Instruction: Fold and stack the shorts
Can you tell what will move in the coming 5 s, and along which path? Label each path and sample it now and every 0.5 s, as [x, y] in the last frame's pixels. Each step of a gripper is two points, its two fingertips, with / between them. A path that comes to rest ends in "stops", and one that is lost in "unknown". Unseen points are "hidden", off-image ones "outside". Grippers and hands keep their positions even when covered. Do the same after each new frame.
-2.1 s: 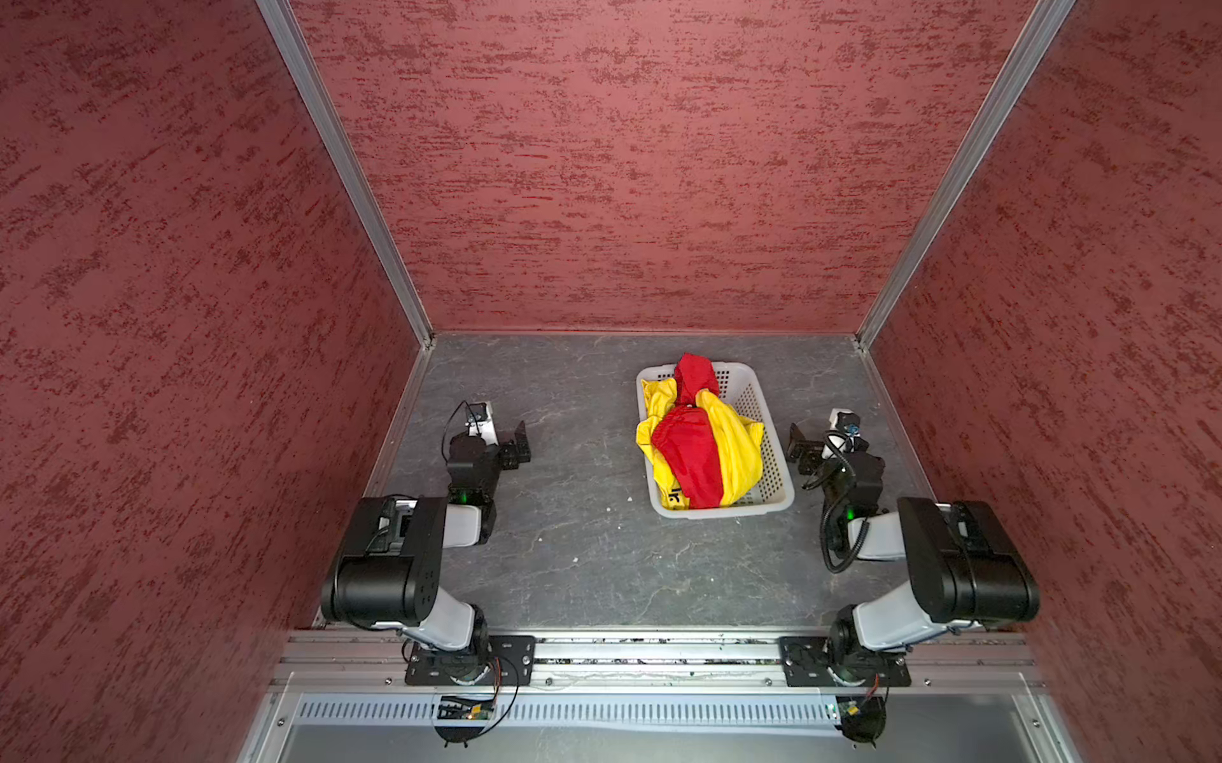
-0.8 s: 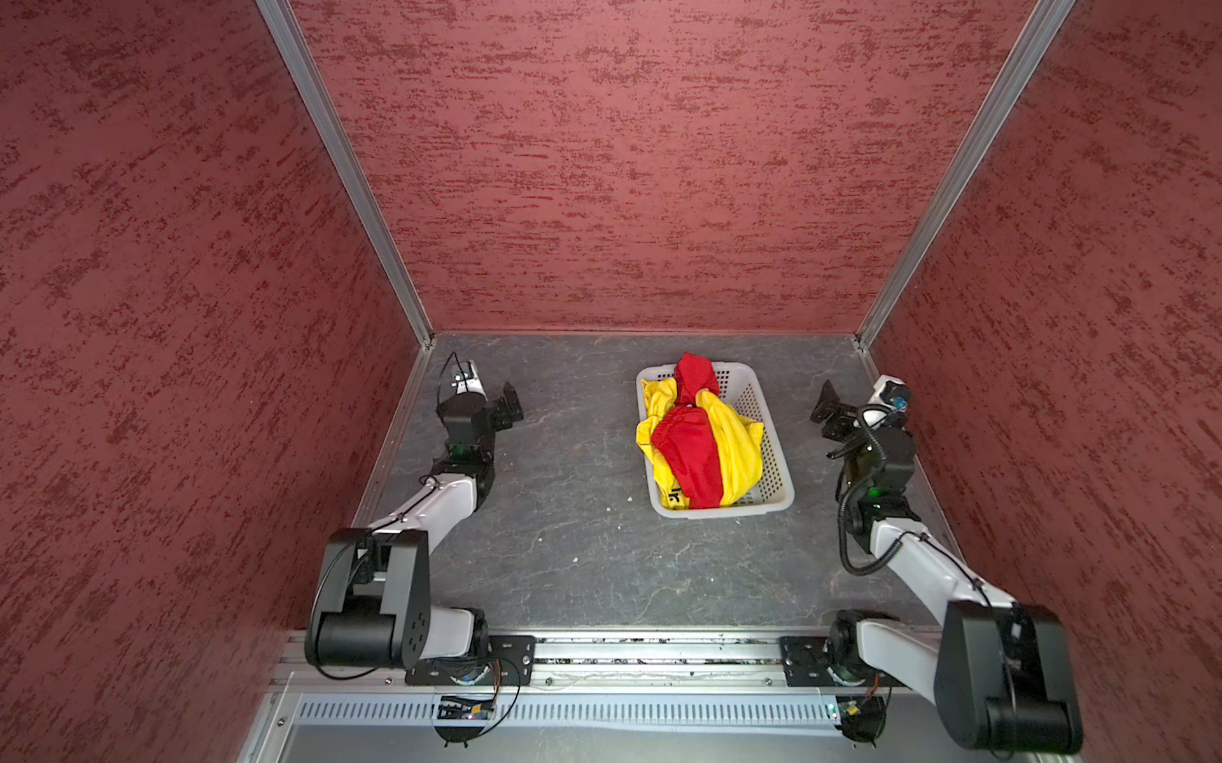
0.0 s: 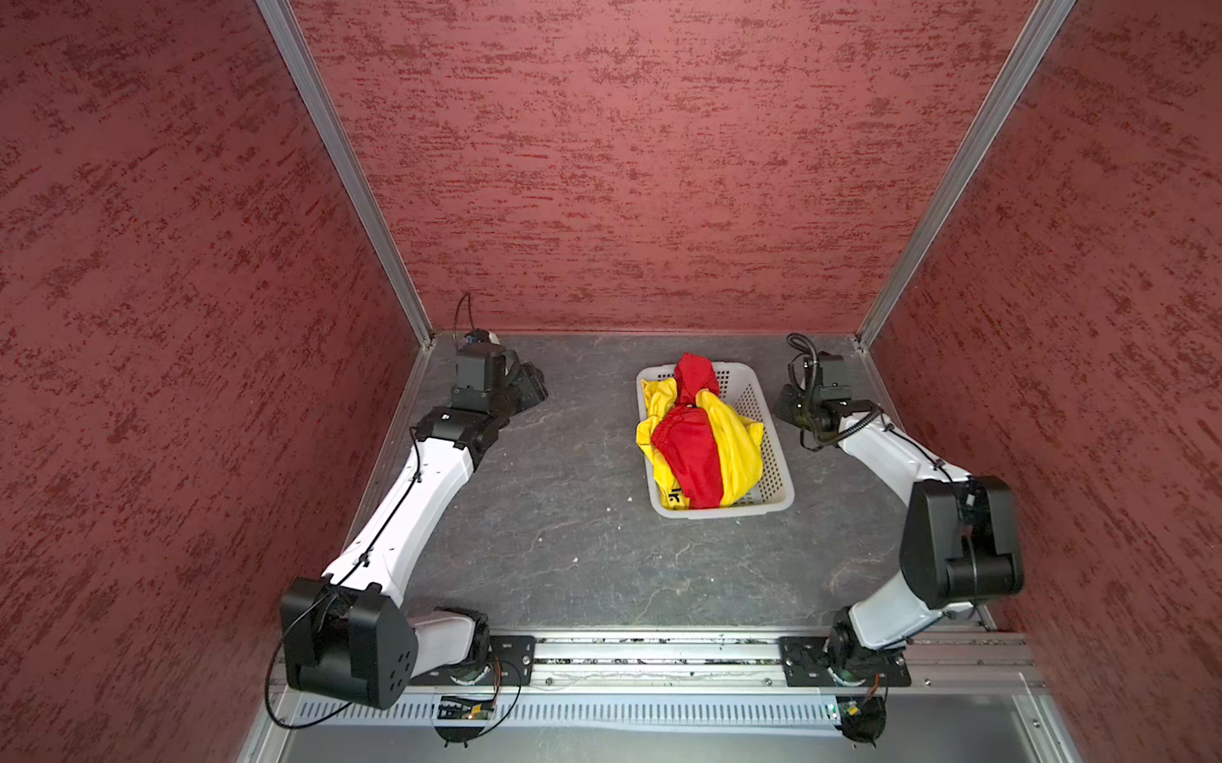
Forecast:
white plastic basket: [714, 441] [699, 441] [634, 454] [634, 453] [634, 451] [636, 441] [645, 398] [650, 373] stops
red shorts: [689, 433] [678, 437] [632, 460] [631, 458] [631, 457] [632, 447] [644, 401] [651, 375] stops
yellow shorts: [701, 444] [687, 446] [626, 462] [626, 460] [626, 459] [628, 449] [638, 404] [644, 378] stops
robot's left gripper: [511, 387]/[540, 374] [530, 412]/[563, 398] [519, 409]/[553, 395] [510, 421]/[549, 402] [519, 442]/[548, 424] [536, 440]/[559, 425] [565, 404]/[583, 391] [573, 394]/[596, 376] [531, 364]/[560, 343] [536, 394]/[564, 372] [543, 405]/[571, 384]
robot's right gripper: [787, 405]/[787, 405] [730, 371]/[743, 378] [624, 371]/[638, 373] [722, 374]/[745, 379] [729, 473]/[752, 484] [700, 450]/[705, 453] [708, 371]/[715, 375] [719, 337]/[745, 347] [666, 336]/[701, 331] [643, 376]/[670, 367] [670, 362]/[671, 362]

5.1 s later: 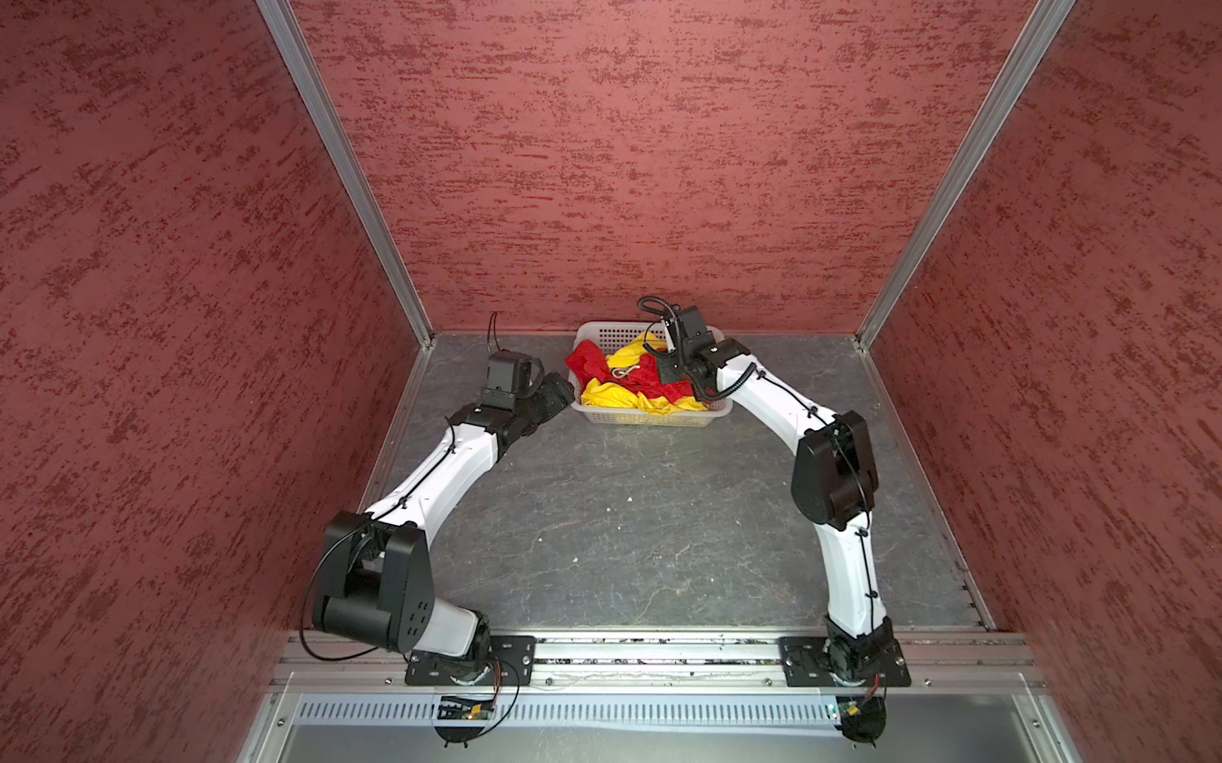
white plastic basket: [651, 374] [651, 374] [651, 374] [658, 372] [687, 366] [721, 356] [735, 353] stops
red shorts: [642, 374] [642, 374] [642, 374] [676, 326] [771, 279] [889, 299] [766, 405] [674, 438] [624, 456] [626, 456] [636, 456]
yellow shorts: [642, 380] [642, 380] [642, 380] [657, 380] [689, 373] [719, 359] [733, 361] stops
robot's left gripper: [545, 408]/[572, 387] [545, 410]/[573, 390] [551, 414]/[573, 399] [577, 400]/[596, 387] [618, 395]/[638, 384] [671, 391]/[693, 382] [576, 351]/[606, 335] [509, 403]/[551, 382] [516, 421]/[548, 405] [522, 473]/[562, 452] [542, 456]/[549, 451]
robot's right gripper: [671, 362]/[671, 362] [655, 372]/[695, 363] [677, 370]/[678, 369] [720, 245]/[722, 244] [792, 187]/[795, 187] [965, 167]/[968, 167] [745, 307]/[747, 307] [582, 389]/[602, 385] [631, 389]/[663, 382] [611, 445]/[641, 437] [636, 455]/[636, 455]

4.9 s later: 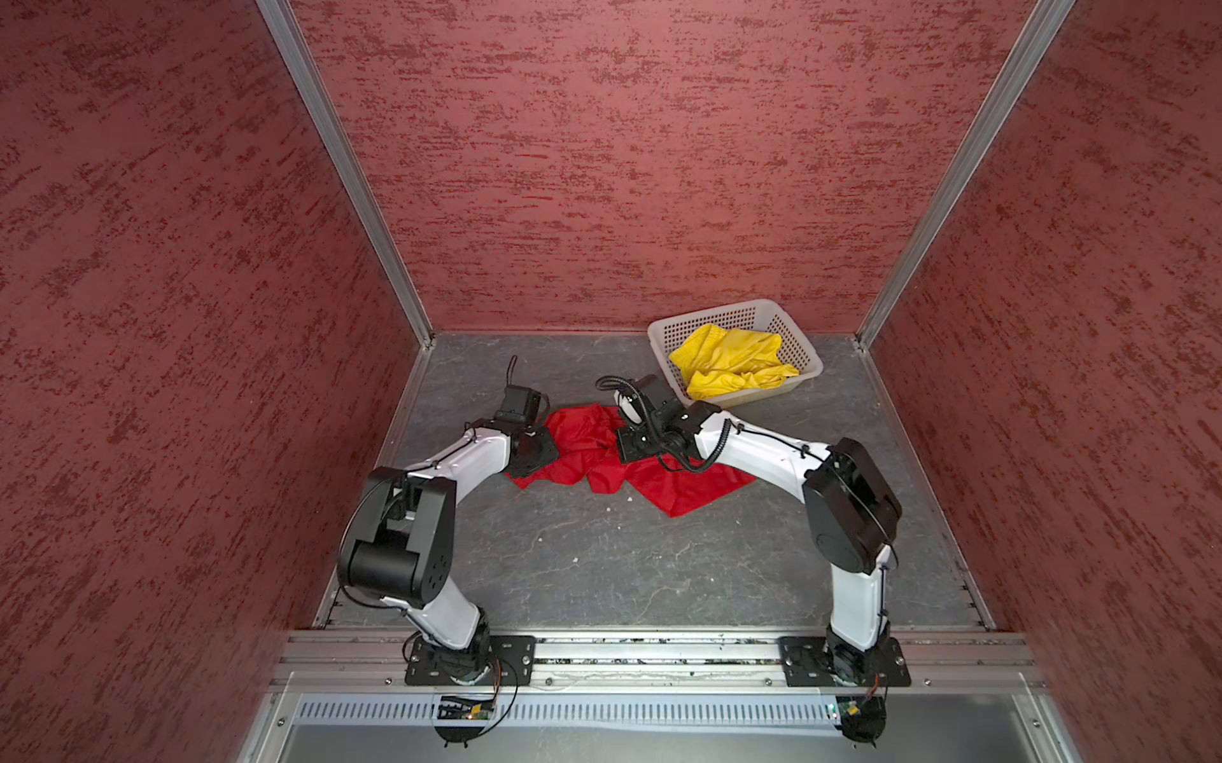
white plastic basket: [735, 353] [735, 353] [732, 353] [728, 353] [727, 353] [728, 353] [742, 364] [792, 402] [815, 410] stops
red shorts: [632, 456] [651, 458] [654, 458] [656, 458] [657, 458] [657, 458] [658, 462] [663, 479] stops
yellow shorts: [733, 361] [733, 361] [731, 360] [728, 359] [726, 359] [726, 359] [740, 372] [789, 412] [804, 420] [807, 420] [814, 417]
robot's left gripper: [538, 462]/[553, 454] [533, 446]/[534, 445] [534, 442]/[535, 441] [538, 446]/[539, 445] [542, 447]/[543, 446] [544, 448]/[545, 448] [545, 448]/[546, 448] [546, 448]/[547, 447] [546, 446]/[547, 446] [544, 434]/[546, 433] [543, 430]/[544, 429]
robot's right gripper: [621, 445]/[622, 445] [687, 448]/[712, 448] [765, 397]/[794, 415] [774, 390]/[792, 405] [791, 375]/[813, 398] [783, 371]/[804, 393] [818, 373]/[819, 374] [896, 414]/[897, 418] [891, 432]/[901, 456] [790, 402]/[790, 402] [725, 444]/[725, 444]

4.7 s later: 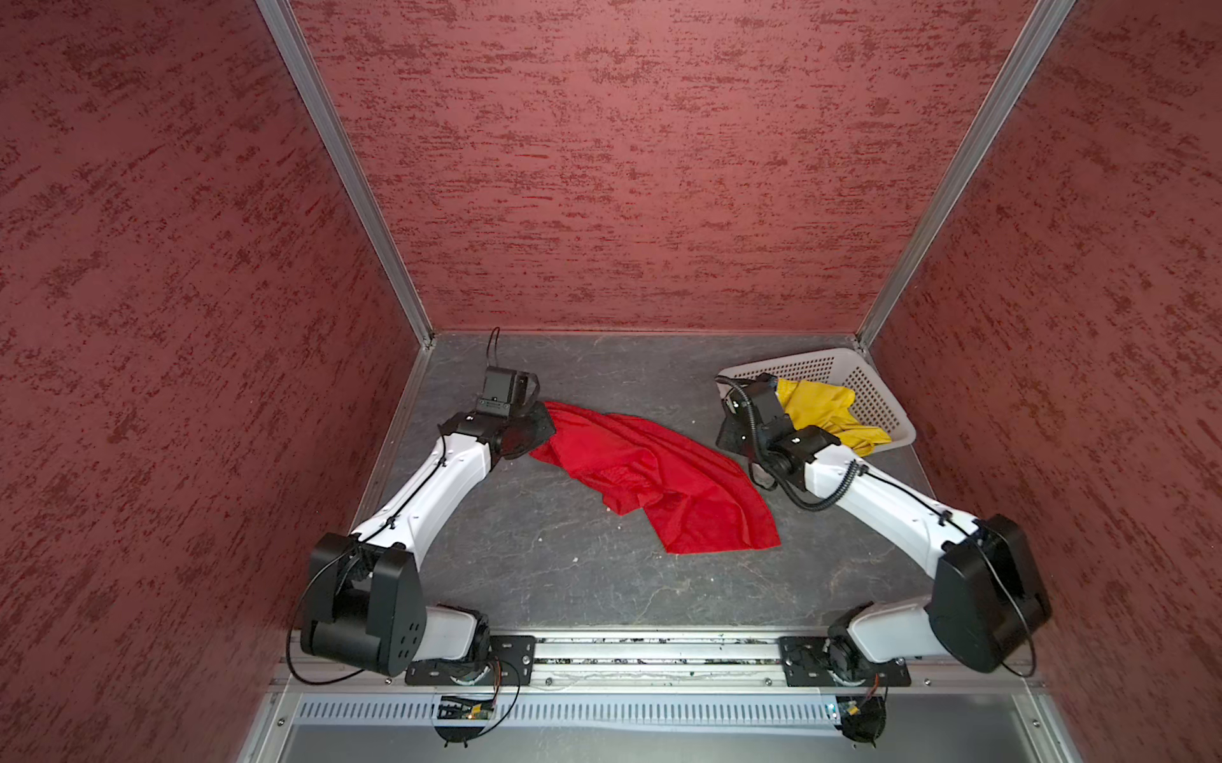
white plastic basket: [815, 410] [828, 406] [842, 401] stops
red shorts: [663, 477] [662, 477] [656, 474] [615, 456] [623, 425] [631, 395] [628, 410] [621, 426] [606, 430] [592, 434] [589, 432]
yellow shorts: [808, 420] [820, 416] [833, 412] stops
robot's left gripper: [544, 429]/[544, 428] [543, 430]/[544, 429] [540, 417]/[540, 416] [536, 390]/[536, 390] [532, 393]/[533, 392] [552, 330]/[553, 330] [579, 348]/[579, 348] [542, 375]/[542, 374] [497, 392]/[514, 366] [499, 410]/[528, 384] [526, 508]/[544, 496]
robot's right gripper: [735, 429]/[735, 429] [740, 431]/[740, 431] [685, 395]/[704, 395] [573, 479]/[605, 460] [609, 410]/[609, 410] [666, 318]/[666, 318] [698, 337]/[699, 337] [637, 348]/[637, 348] [661, 320]/[684, 324] [660, 389]/[697, 386] [650, 476]/[659, 474]

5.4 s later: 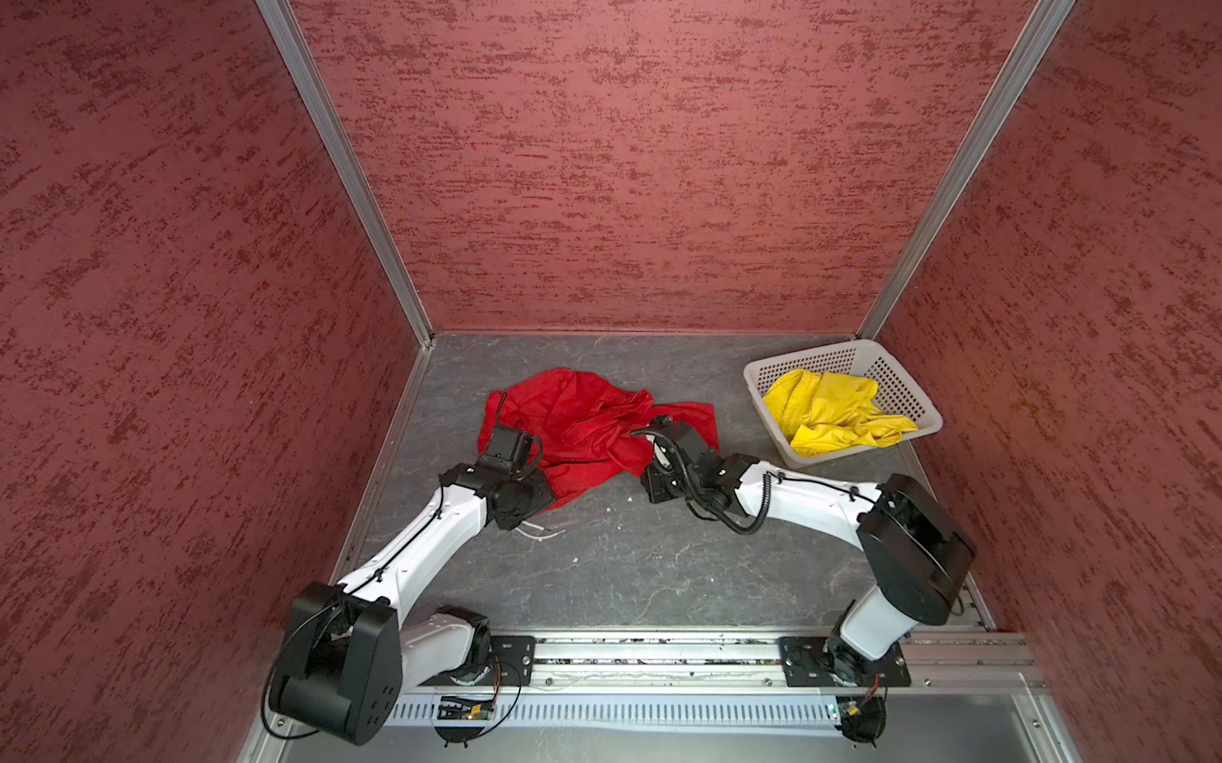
red shorts: [588, 429] [596, 422] [591, 423] [582, 422] [584, 419] [597, 408] [601, 399] [587, 413] [579, 412] [583, 378] [622, 318]
robot's left gripper: [528, 510]/[552, 494] [544, 479]/[544, 478] [523, 461]/[543, 448] [541, 515]/[573, 490] [559, 503]/[566, 498] [574, 443]/[575, 442] [585, 339]/[586, 338] [562, 346]/[563, 345] [550, 348]/[552, 347] [531, 309]/[532, 308] [534, 244]/[534, 243]
robot's right gripper: [642, 480]/[649, 478] [640, 479]/[655, 477] [644, 478]/[671, 476] [656, 424]/[684, 427] [666, 408]/[693, 412] [673, 339]/[700, 345] [688, 341]/[721, 344] [681, 469]/[723, 467] [625, 465]/[665, 448] [686, 352]/[687, 352] [749, 241]/[749, 241]

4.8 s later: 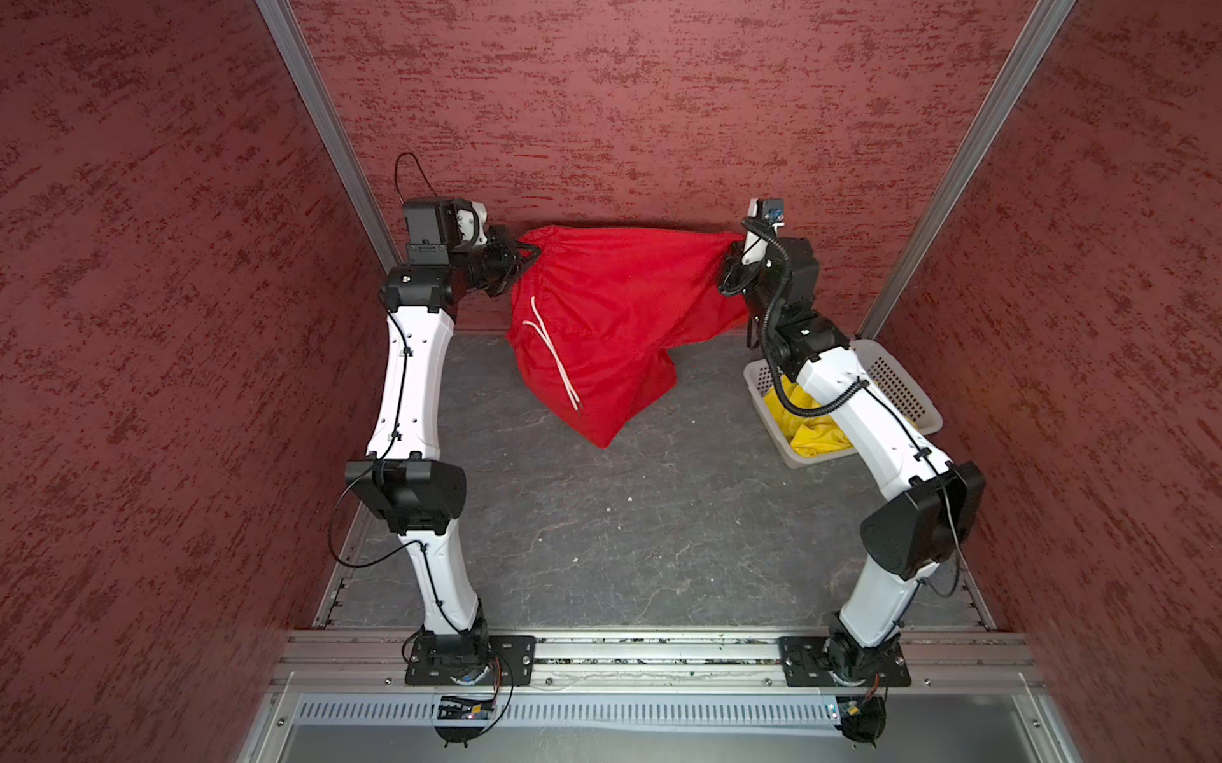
red shorts: [615, 317] [627, 346] [616, 440] [630, 485] [630, 485] [630, 485] [630, 485] [630, 485] [632, 485] [633, 480] [632, 471]
robot's left gripper: [536, 251]/[536, 249] [538, 342]/[539, 341] [528, 487]/[530, 484] [503, 521]/[513, 502] [531, 532]/[543, 515] [515, 491]/[524, 480] [510, 455]/[517, 448] [504, 444]/[536, 419] [496, 500]/[529, 471] [499, 494]/[523, 471] [491, 449]/[510, 433]
robot's right gripper: [737, 239]/[737, 239] [750, 349]/[750, 349] [725, 478]/[725, 478] [743, 507]/[771, 512] [733, 496]/[735, 497] [684, 509]/[689, 509] [639, 504]/[649, 501] [678, 363]/[707, 368] [673, 378]/[697, 383] [689, 392]/[692, 393] [711, 420]/[711, 420]

